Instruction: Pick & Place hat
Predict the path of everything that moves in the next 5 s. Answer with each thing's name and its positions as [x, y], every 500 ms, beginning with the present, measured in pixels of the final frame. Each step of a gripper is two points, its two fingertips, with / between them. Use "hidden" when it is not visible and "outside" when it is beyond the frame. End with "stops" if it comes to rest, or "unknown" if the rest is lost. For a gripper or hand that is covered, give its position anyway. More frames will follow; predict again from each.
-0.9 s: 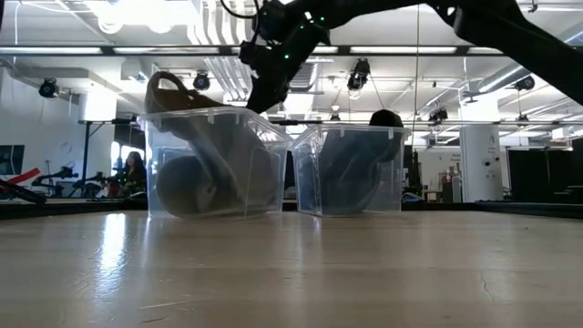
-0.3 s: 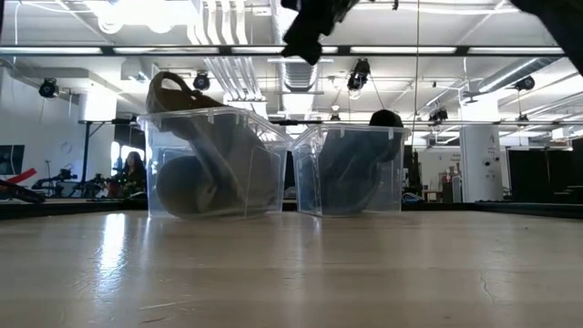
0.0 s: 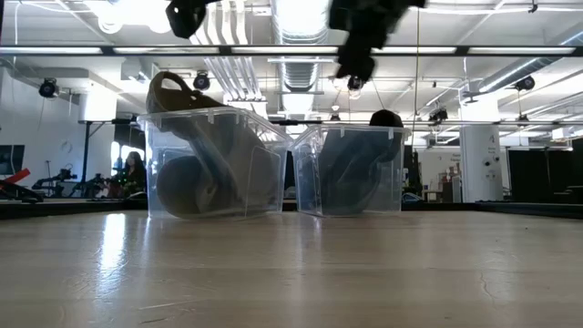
robot's left gripper: outside [223, 6]/outside [176, 28]/outside [144, 18]/outside [150, 63]/[140, 38] [157, 54]/[149, 30] [157, 71]/[150, 51] [149, 77]/[135, 59] [149, 78]/[135, 63] stops
robot's right gripper: [336, 62]/[334, 74] [410, 61]/[409, 73] [423, 40]/[420, 56] [402, 31]/[401, 48] [390, 65]/[390, 79] [383, 104]/[384, 116] [384, 153]/[387, 161] [397, 207]/[401, 212] [400, 217]/[403, 221] [385, 171]/[388, 178] [401, 56]/[399, 69]

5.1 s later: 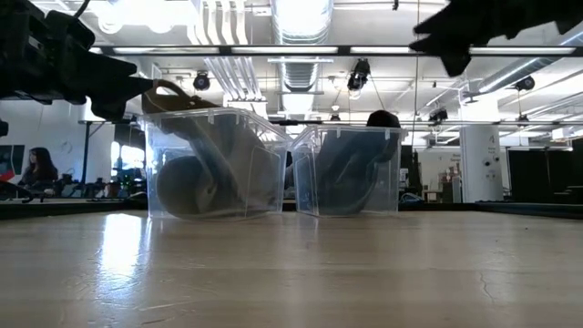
robot's right gripper: [410, 36]/[406, 50] [446, 13]/[437, 26] [457, 37]/[448, 48] [464, 52]/[455, 62] [465, 69]/[455, 78] stops

